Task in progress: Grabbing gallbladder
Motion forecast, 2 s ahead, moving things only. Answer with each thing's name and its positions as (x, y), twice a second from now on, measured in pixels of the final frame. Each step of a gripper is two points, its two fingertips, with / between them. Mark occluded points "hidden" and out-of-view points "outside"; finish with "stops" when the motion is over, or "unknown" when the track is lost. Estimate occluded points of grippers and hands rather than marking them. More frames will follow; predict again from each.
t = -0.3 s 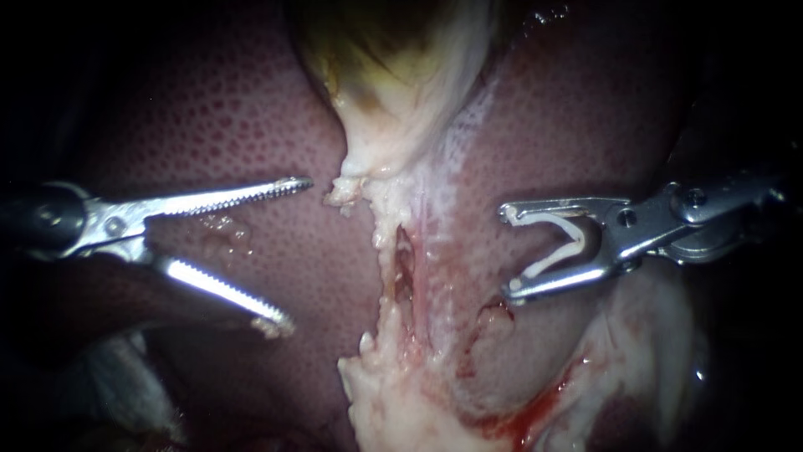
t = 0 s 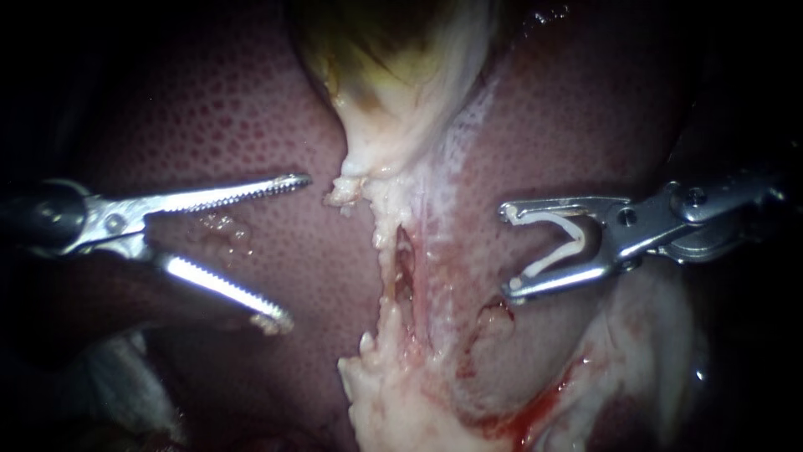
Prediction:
left gripper: (310, 180)/(290, 326) (340, 156)/(327, 285) (363, 157)/(359, 232) (362, 181)/(365, 191) (350, 182)/(353, 193)

